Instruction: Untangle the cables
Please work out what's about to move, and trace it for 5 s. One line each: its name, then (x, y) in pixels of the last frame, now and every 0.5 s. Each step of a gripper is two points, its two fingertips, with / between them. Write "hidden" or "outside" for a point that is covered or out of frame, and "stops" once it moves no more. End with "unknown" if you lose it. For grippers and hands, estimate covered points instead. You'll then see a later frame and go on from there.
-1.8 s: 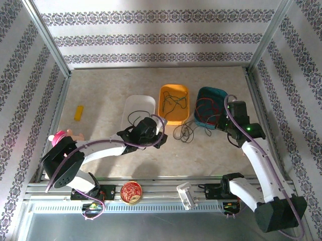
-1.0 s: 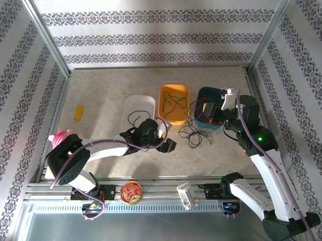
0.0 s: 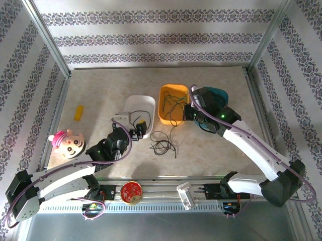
black cable: (174, 120) (187, 130) (192, 132) (192, 132) (199, 132) (211, 127) (195, 113) (156, 102) (141, 109) (144, 108) (146, 106)
black cable: (163, 143) (163, 143) (167, 143) (167, 143) (169, 142) (169, 139) (166, 140) stops
black cable: (164, 147) (165, 147) (169, 147) (169, 147) (169, 145) (169, 142) (167, 143) stops
robot's left gripper: (127, 119)/(143, 121) (131, 118)/(147, 121) (129, 117)/(145, 120) (163, 139)/(172, 151) (165, 145)/(166, 146) (164, 139)/(164, 139) (156, 132)/(170, 140) (105, 125)/(124, 118) (104, 124)/(124, 118) (115, 120)/(135, 119) (127, 120)/(146, 123)
robot's right gripper: (186, 109)/(186, 109) (203, 122)/(203, 122) (208, 120)/(208, 120) (207, 122)/(207, 122) (215, 120)/(215, 120) (241, 119)/(241, 119) (217, 101)/(217, 101) (164, 89)/(164, 89) (147, 107)/(147, 107) (148, 102)/(158, 99) (164, 102)/(174, 101)

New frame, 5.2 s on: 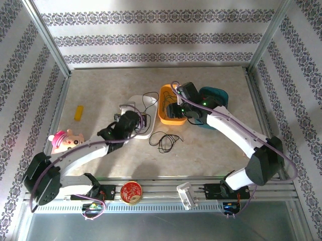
black cable: (146, 106) (146, 107) (144, 109) (142, 111) (141, 115) stops
black cable: (165, 140) (165, 140) (165, 140) (165, 140) (165, 140) (165, 140) (165, 140) (166, 132) (169, 122) (170, 125) (171, 122)
black cable: (167, 143) (167, 143) (167, 143) (167, 143) (167, 143) (167, 143) (167, 143) (167, 135) (169, 125) (169, 129) (164, 126)
robot's left gripper: (125, 115)/(142, 116) (140, 108)/(151, 109) (146, 106)/(146, 106) (137, 108)/(137, 108) (136, 119)/(139, 119) (142, 108)/(157, 112) (165, 145)/(173, 155) (172, 142)/(172, 142) (174, 124)/(174, 124) (174, 127)/(174, 127) (167, 117)/(167, 117)
robot's right gripper: (169, 111)/(179, 110) (186, 117)/(195, 117) (187, 120)/(195, 121) (186, 124)/(194, 124) (185, 124)/(194, 124) (185, 129)/(193, 129) (190, 133)/(198, 134) (192, 133)/(200, 134) (181, 133)/(188, 134) (175, 128)/(181, 129) (180, 128)/(180, 128)

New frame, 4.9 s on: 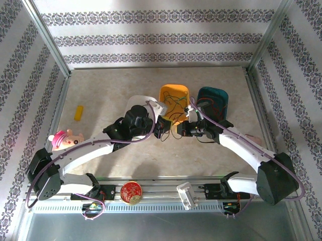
black cable: (171, 124) (168, 115) (170, 113) (180, 121) (181, 133) (185, 131) (187, 116) (171, 106) (152, 106) (141, 109) (138, 109)
black cable: (169, 128) (149, 125) (147, 130) (155, 137) (154, 146) (161, 147) (167, 150) stops
robot's left gripper: (173, 122)/(173, 122) (140, 104)/(140, 104) (147, 96)/(147, 96) (173, 123)/(173, 123) (173, 133)/(173, 133) (179, 141)/(179, 141) (180, 112)/(180, 112) (165, 89)/(165, 89) (138, 97)/(138, 97) (126, 99)/(140, 95) (121, 107)/(137, 106)
robot's right gripper: (176, 130)/(176, 130) (196, 124)/(196, 124) (198, 122)/(198, 122) (211, 124)/(211, 124) (212, 128)/(212, 128) (212, 129)/(212, 129) (212, 128)/(213, 128) (196, 122)/(196, 122) (159, 108)/(159, 108) (150, 108)/(150, 108) (137, 117)/(144, 116)

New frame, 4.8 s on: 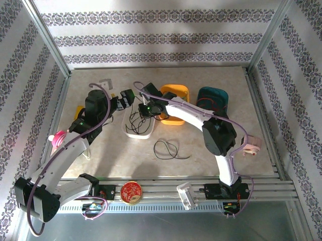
black cable: (169, 152) (169, 152) (169, 152) (169, 152) (169, 151) (166, 130) (153, 116) (144, 116) stops
robot's left gripper: (115, 95)/(131, 92) (135, 120)/(152, 127) (165, 138)/(177, 151) (172, 148)/(178, 161) (177, 156)/(177, 156) (185, 136)/(185, 136) (158, 106)/(158, 106) (152, 112)/(152, 112) (139, 99)/(153, 99) (148, 136)/(161, 142) (136, 149)/(151, 154)
robot's right gripper: (142, 114)/(143, 113) (150, 100)/(159, 99) (186, 108)/(195, 110) (199, 113)/(208, 116) (202, 113)/(210, 117) (204, 113)/(213, 117) (204, 113)/(212, 118) (203, 116)/(212, 120) (202, 118)/(210, 122) (198, 129)/(206, 133) (197, 127)/(205, 131)

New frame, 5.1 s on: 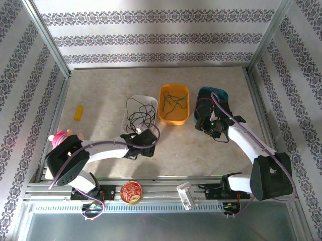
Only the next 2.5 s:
black cable: (141, 117) (145, 102) (145, 98) stops
black cable: (138, 109) (139, 97) (139, 93) stops
black cable: (143, 117) (146, 103) (146, 100) stops
black cable: (140, 123) (143, 107) (143, 103) stops
white plastic tray: (140, 116) (143, 101) (144, 97) stops
robot's left gripper: (135, 145)/(150, 149) (149, 119)/(163, 123) (130, 115)/(148, 118) (86, 122)/(105, 117) (91, 116)/(108, 114) (91, 117)/(109, 116)
robot's right gripper: (197, 127)/(205, 131) (198, 127)/(206, 131) (209, 115)/(221, 119) (210, 113)/(228, 114) (214, 108)/(232, 110) (212, 108)/(229, 109)

